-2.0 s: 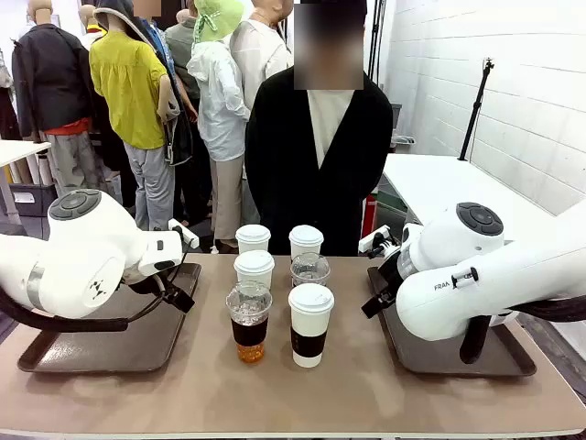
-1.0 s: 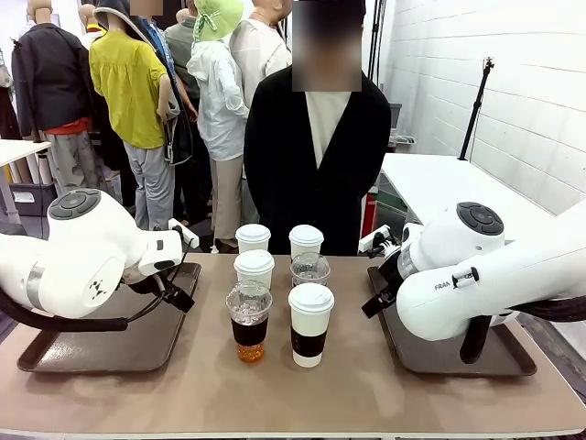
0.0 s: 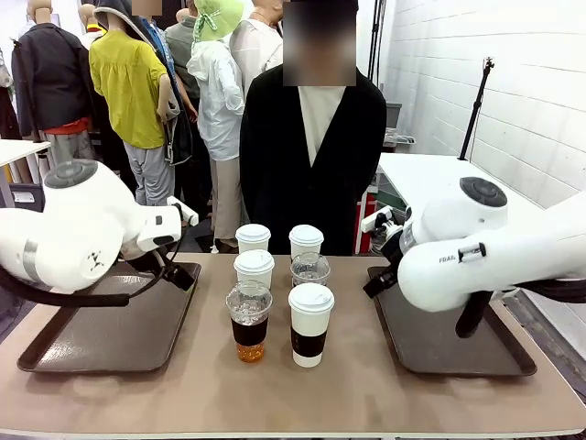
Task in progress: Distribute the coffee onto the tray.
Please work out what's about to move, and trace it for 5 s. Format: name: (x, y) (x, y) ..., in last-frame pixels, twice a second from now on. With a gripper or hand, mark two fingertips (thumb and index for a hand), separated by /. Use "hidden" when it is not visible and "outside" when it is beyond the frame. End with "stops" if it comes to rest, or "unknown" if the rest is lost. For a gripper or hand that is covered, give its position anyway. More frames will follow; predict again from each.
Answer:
white lidded coffee cup with black sleeve: (255, 286) (255, 286) (255, 286) (255, 286) (255, 286) (255, 286) (255, 286) (255, 286) (253, 283) (246, 271) (213, 245)
hand on the left: outside outside outside outside outside outside (235, 231)/(218, 237) (253, 231)/(226, 244) (273, 247)/(243, 265) (263, 237)/(235, 256) (229, 209)/(197, 225)
robot's left gripper: (195, 295)/(167, 277) (193, 272)/(164, 253) (191, 263)/(164, 243) (180, 242)/(163, 220) (184, 232)/(167, 216) stops
robot's right gripper: (395, 279)/(368, 296) (404, 253)/(377, 270) (409, 241)/(383, 258) (414, 229)/(394, 246) (415, 229)/(399, 245) stops

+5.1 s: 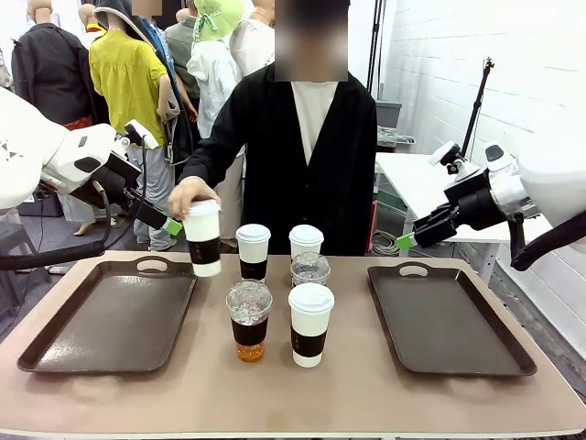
white lidded coffee cup with black sleeve: (203, 237) (150, 229) (103, 251) (90, 268) (82, 280) (77, 290) stops
hand on the left: (220, 202)/(186, 215) (170, 201)/(137, 201) (125, 226)/(78, 225) (111, 238)/(63, 239) (103, 252)/(55, 247) (98, 257)/(56, 248) (127, 233)/(106, 237) (240, 245)/(230, 251) outside outside outside
robot's right gripper: (416, 227)/(400, 243) (415, 224)/(401, 240) (408, 222)/(400, 242) (400, 235)/(398, 257) (387, 248)/(389, 269) (382, 252)/(384, 271) (381, 251)/(383, 270) (380, 253)/(382, 272) (361, 268)/(364, 286) (355, 276)/(359, 294) (347, 279)/(349, 297)

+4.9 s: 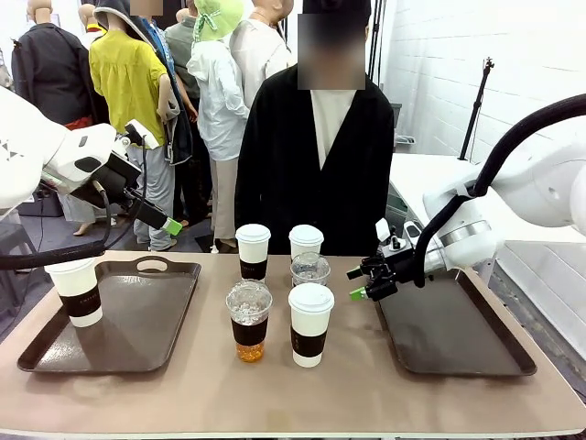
white lidded coffee cup with black sleeve: (306, 256) (306, 256) (306, 256) (306, 256) (306, 256) (306, 256) (306, 231) (306, 210) (304, 204) (279, 199) (229, 193)
hand on the left: outside outside outside outside (243, 256)/(234, 262) (243, 256)/(234, 262) (273, 209)/(269, 219) (299, 173)/(298, 186) (308, 180)/(303, 192) (287, 177)/(277, 187) (240, 167)/(220, 172)
hand on the right: outside outside outside (325, 232)/(329, 240) (307, 235)/(323, 251) (296, 239)/(319, 251) (296, 217)/(314, 227) (296, 198)/(308, 206) (295, 193)/(302, 198) (307, 202)/(312, 212) (322, 230)/(325, 240)
robot's right gripper: (348, 278)/(351, 296) (344, 280)/(349, 299) (344, 279)/(349, 298) (341, 281)/(346, 300) (336, 285)/(339, 305) (332, 283)/(334, 302) (328, 285)/(330, 305) (325, 280)/(326, 299) (319, 281)/(320, 301) (312, 280)/(312, 299) (305, 279)/(305, 297)

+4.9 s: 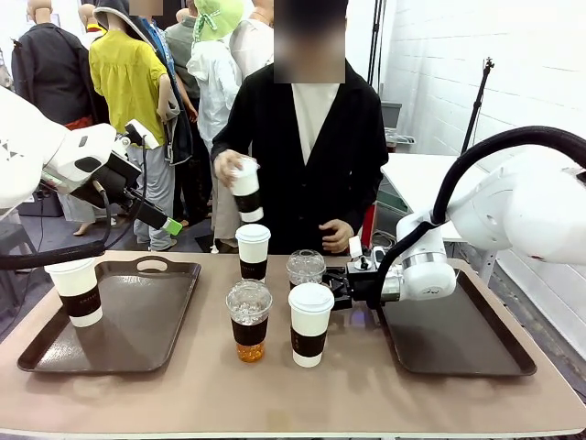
white lidded coffee cup with black sleeve: (246, 189) (160, 208) (107, 247) (103, 253) (99, 259) stops
clear iced drink cup with black sleeve: (306, 285) (302, 281) (302, 286) (301, 285) (305, 280) (328, 263) (372, 258) (403, 261) (408, 265) (408, 269) (407, 273)
hand on the left: (255, 162)/(240, 170) (179, 184)/(140, 182) (124, 226)/(82, 221) (115, 235)/(73, 232) (108, 241)/(66, 240) (103, 238)/(63, 239) (194, 236)/(175, 234) outside outside outside outside
hand on the right: (320, 227)/(323, 238) (330, 241)/(331, 247) (350, 250)/(352, 259) (350, 252)/(352, 261) (351, 253)/(353, 261) outside outside outside outside outside outside
robot's right gripper: (306, 280)/(306, 299) (301, 281)/(300, 300) (294, 289)/(296, 308) (291, 292)/(292, 305) (292, 292)/(293, 304) (319, 269)/(319, 279) (360, 265)/(362, 276) (392, 267)/(393, 277) (399, 279)/(400, 290) stops

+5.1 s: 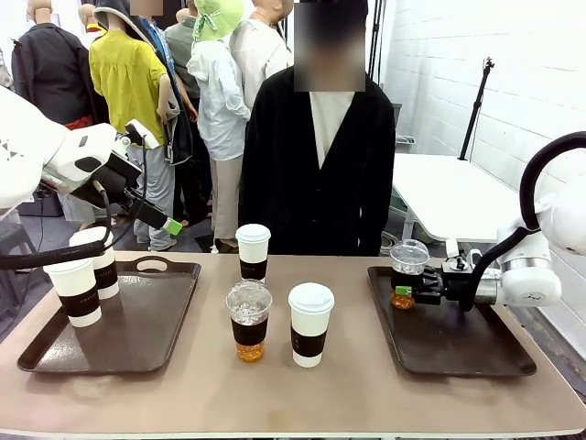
white lidded coffee cup with black sleeve: (253, 255) (253, 255) (253, 255) (253, 255) (253, 255) (215, 248) (168, 240) (129, 235) (122, 243) (117, 248) (117, 248)
hand on the left: outside outside (243, 245)/(234, 252) (260, 222)/(233, 227) (270, 232)/(241, 233) (234, 227)/(203, 226) (186, 216)/(153, 215) (147, 210)/(110, 207) (141, 222)/(98, 214) (155, 233)/(113, 223) (248, 238)/(232, 239)
robot's right gripper: (396, 279)/(396, 290) (399, 278)/(399, 292) (409, 282)/(409, 296) (420, 287)/(420, 300) (424, 290)/(422, 304) (423, 290)/(422, 303) (423, 290)/(422, 303) (427, 298)/(426, 311) (424, 302)/(424, 318) (404, 300)/(407, 321) (389, 305)/(394, 329)

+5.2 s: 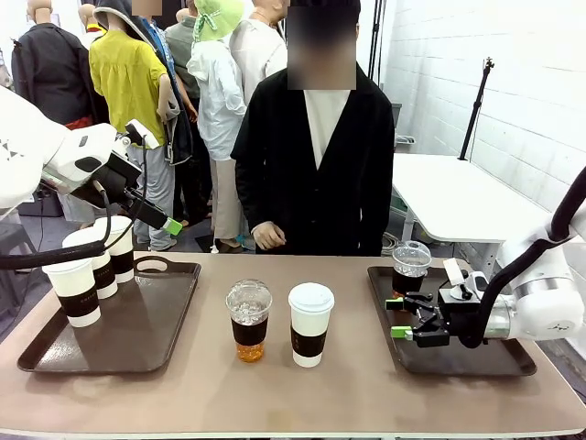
white lidded coffee cup with black sleeve: (309, 324) (309, 324) (309, 324) (309, 324) (309, 324) (310, 310) (297, 263) (269, 224) (231, 223) (177, 231) (160, 248)
hand on the left: (285, 240)/(280, 245) (282, 245)/(274, 253) (280, 240)/(277, 248) (272, 237)/(270, 246) (265, 235)/(263, 245) (265, 230)/(261, 242) (270, 212)/(265, 229) (266, 199)/(262, 217) (236, 203)/(220, 212) (195, 213)/(154, 207) (179, 229)/(140, 225)
hand on the right: outside outside (340, 233)/(345, 239) (316, 254)/(334, 267) (297, 276)/(323, 299) (294, 272)/(320, 300) (285, 227)/(303, 250) (269, 189)/(272, 210) (276, 196)/(278, 214) (304, 211)/(306, 227) (309, 214)/(309, 229)
robot's right gripper: (386, 307)/(391, 331) (383, 310)/(390, 335) (384, 310)/(390, 335) (384, 310)/(390, 335) (384, 310)/(390, 335) (384, 310)/(390, 335) (384, 310)/(390, 335) (384, 310)/(390, 335) (384, 310)/(390, 335) (379, 309)/(386, 334) (359, 301)/(365, 324)

